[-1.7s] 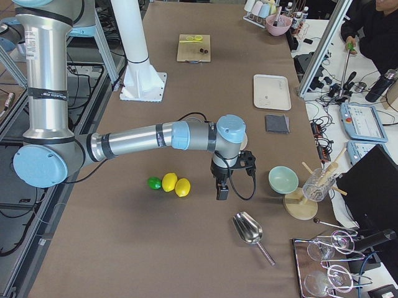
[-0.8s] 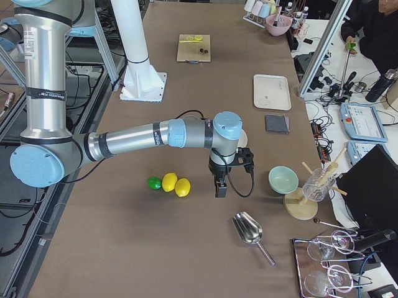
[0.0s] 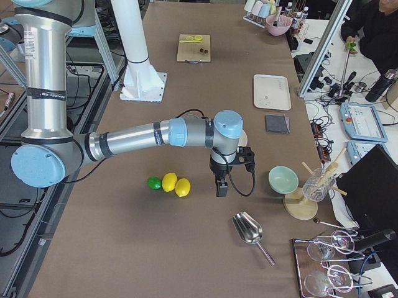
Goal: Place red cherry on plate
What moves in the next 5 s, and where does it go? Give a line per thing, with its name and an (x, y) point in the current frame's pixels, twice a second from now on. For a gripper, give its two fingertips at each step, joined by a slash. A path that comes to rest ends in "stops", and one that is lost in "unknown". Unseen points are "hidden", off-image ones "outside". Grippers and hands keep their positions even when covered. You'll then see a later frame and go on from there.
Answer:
round cream plate: (231, 140) (231, 140) (231, 140) (231, 140) (231, 140) (231, 140) (230, 140) (227, 138) (225, 137) (234, 117) (232, 103)
robot's right gripper: (216, 175)/(219, 195) (215, 176)/(218, 196) (215, 176)/(218, 196) (218, 172)/(222, 192) (227, 149)/(233, 166) (227, 136)/(233, 151) (224, 145)/(227, 160) (223, 149)/(225, 158) (227, 148)/(227, 149) (235, 130)/(235, 131) (230, 98)/(230, 98)

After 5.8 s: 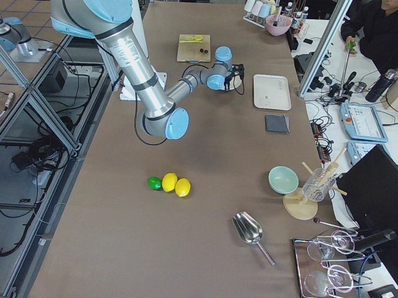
robot's left gripper: outside outside (230, 0)/(231, 2) (222, 23)/(222, 26) (212, 39)/(210, 42) (208, 43)/(203, 48) (205, 45)/(200, 50) (203, 48)/(199, 51) stops
robot's right gripper: (227, 89)/(227, 89) (227, 87)/(227, 93) (230, 85)/(231, 98) (238, 93)/(239, 107) (243, 98)/(243, 112) (245, 102)/(244, 117) (246, 104)/(245, 119) (247, 104)/(246, 119) stops

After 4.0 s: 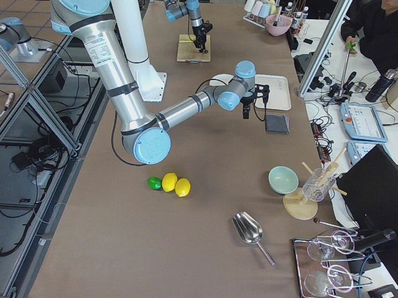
pair of dark red cherries: (204, 51) (204, 51) (204, 51) (209, 52) (217, 54) (221, 62) (223, 74) (224, 81) hidden hidden hidden
robot's left gripper: (203, 48)/(200, 51) (203, 49)/(201, 50) (203, 49)/(202, 50) (206, 46)/(206, 46) (216, 50)/(216, 50) (219, 65)/(219, 66) (221, 78)/(221, 78) (226, 80)/(225, 81) (228, 73)/(225, 79) (246, 52)/(245, 58) (256, 30)/(256, 38)
robot's right gripper: (248, 104)/(247, 118) (248, 102)/(247, 117) (249, 102)/(247, 117) (249, 102)/(248, 116) (249, 101)/(248, 115) (249, 101)/(247, 116) (249, 101)/(247, 116) (249, 101)/(247, 115) (249, 101)/(247, 115) (246, 106)/(246, 121) (247, 129)/(250, 143)

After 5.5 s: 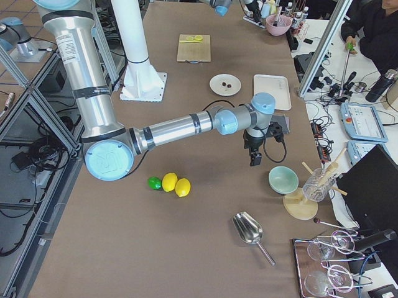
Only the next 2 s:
robot's left gripper: (256, 7)/(256, 15) outside/(242, 2) outside outside outside
robot's right gripper: (243, 161)/(249, 178) (234, 181)/(239, 201) (230, 184)/(235, 205) stops

